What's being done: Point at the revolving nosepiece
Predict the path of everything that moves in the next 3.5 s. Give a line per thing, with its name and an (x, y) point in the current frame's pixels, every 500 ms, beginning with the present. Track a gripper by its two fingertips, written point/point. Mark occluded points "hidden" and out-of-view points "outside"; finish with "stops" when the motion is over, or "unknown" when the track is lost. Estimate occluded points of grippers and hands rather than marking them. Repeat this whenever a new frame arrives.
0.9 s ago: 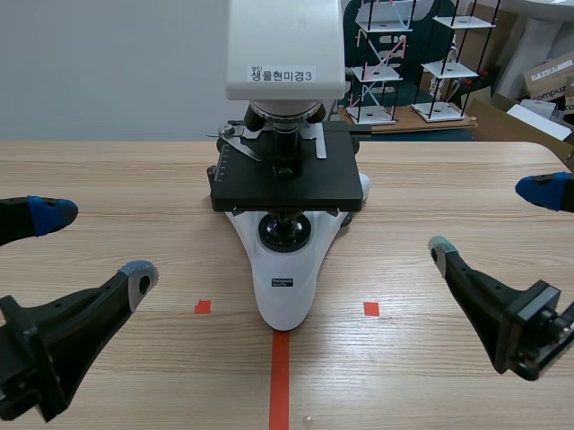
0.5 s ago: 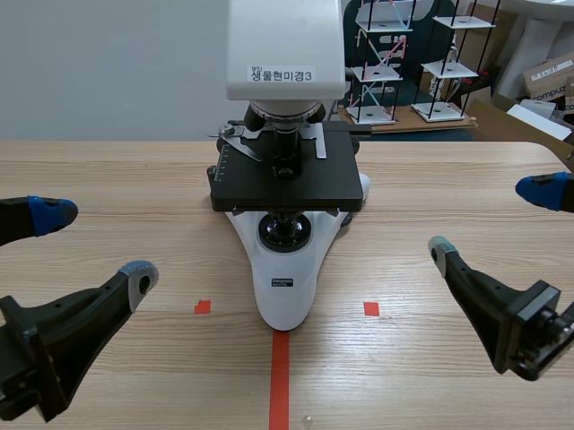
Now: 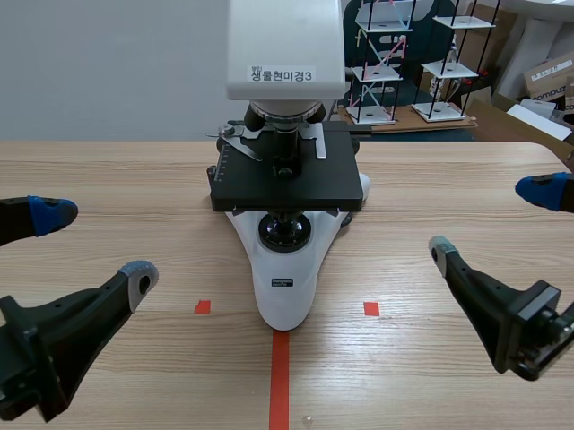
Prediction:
right gripper: (519, 187)/(434, 241) (439, 178)/(435, 181) (373, 144)/(368, 147) (345, 128)/(340, 131) (343, 124)/(338, 126) stops

